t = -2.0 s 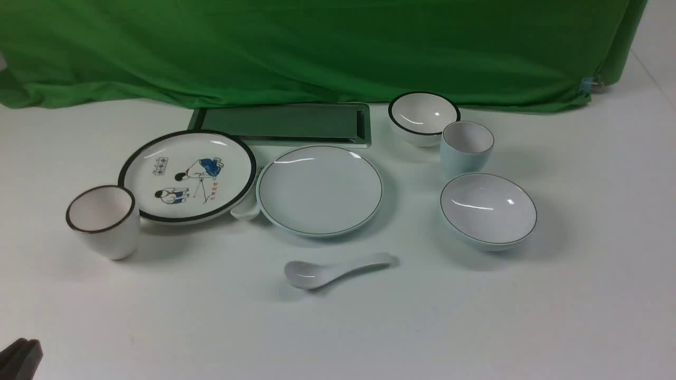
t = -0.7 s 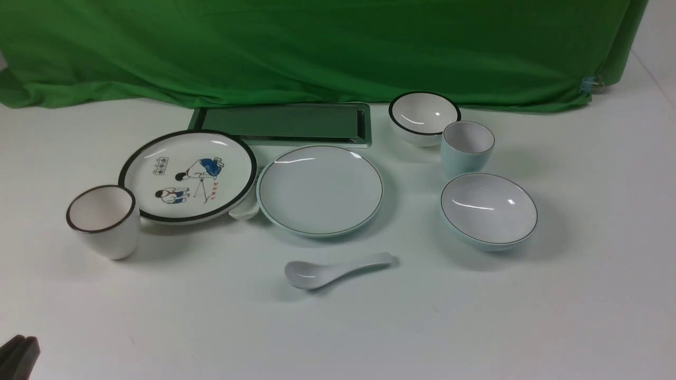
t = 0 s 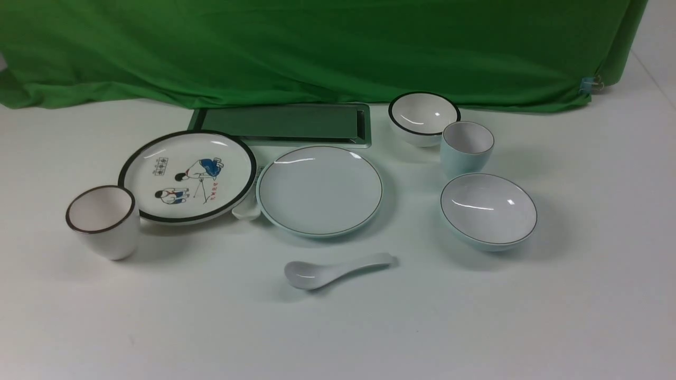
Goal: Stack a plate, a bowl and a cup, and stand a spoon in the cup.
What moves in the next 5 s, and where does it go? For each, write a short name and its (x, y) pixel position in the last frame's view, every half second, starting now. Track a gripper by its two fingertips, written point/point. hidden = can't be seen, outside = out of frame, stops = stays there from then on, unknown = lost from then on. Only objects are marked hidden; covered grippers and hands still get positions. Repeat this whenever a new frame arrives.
pale blue bowl: (488, 212) (488, 212) (488, 212) (487, 214) (433, 196) (343, 170) (326, 182) stops
pale blue cup: (467, 151) (467, 151) (467, 151) (467, 151) (467, 151) (467, 151) (467, 151) (467, 151) (444, 143) (388, 125) (335, 168)
robot's left gripper: outside outside (134, 167)/(135, 167) (182, 209)/(183, 209) (188, 214)/(189, 214) (242, 243)/(243, 244) (262, 257)/(263, 258) (260, 257)/(261, 258) (260, 246)/(261, 247) stops
robot's right gripper: outside outside (576, 210)/(582, 207) (512, 211)/(538, 203) (499, 211)/(503, 210) (350, 149)/(354, 147) (353, 166)/(366, 160) (449, 107)/(479, 99) (470, 140)/(487, 135) (401, 114)/(406, 113) (352, 151)/(357, 148)

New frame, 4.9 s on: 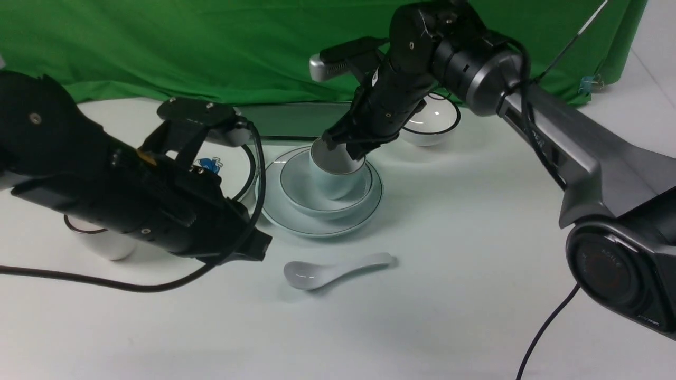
pale ceramic soup spoon: (337, 271) (337, 271) (337, 271) (337, 271) (337, 271) (346, 270) (343, 144) (334, 90) (332, 123) (338, 137) (339, 139)
robot's left gripper: (260, 248)/(261, 248) (260, 248)/(261, 248) (282, 267)/(282, 268) (352, 246)/(368, 268) (350, 258)/(363, 286) (355, 267)/(361, 274) (381, 86)/(391, 90) (334, 79)/(344, 81) (337, 113)/(350, 118) (317, 47)/(346, 60) outside
robot's right gripper: (351, 151)/(356, 149) (343, 155)/(350, 152) (364, 129)/(391, 114) (528, 242)/(539, 229) outside/(601, 364) (581, 369)/(595, 348) (577, 340)/(589, 321) (553, 277)/(568, 260) (560, 288)/(575, 271) outside/(645, 378) (614, 314)/(615, 313)

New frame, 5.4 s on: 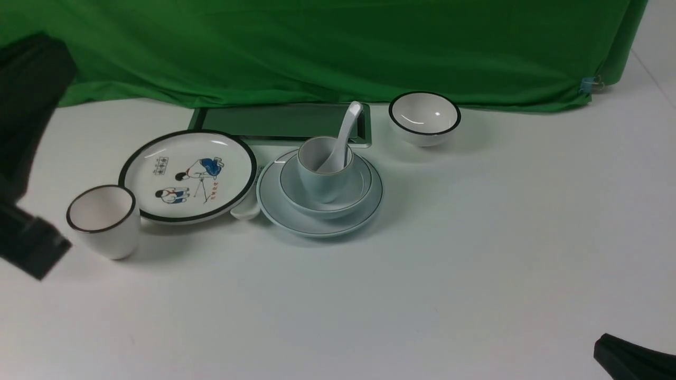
robot's left gripper: (58, 59)/(59, 59) (110, 196)/(110, 196) outside (44, 350)/(45, 350) stops
robot's right gripper: (603, 345)/(605, 344) (599, 355)/(604, 351) (597, 356)/(606, 349) (596, 357)/(607, 348) (595, 357)/(608, 348) (652, 345)/(663, 340) outside outside outside stops

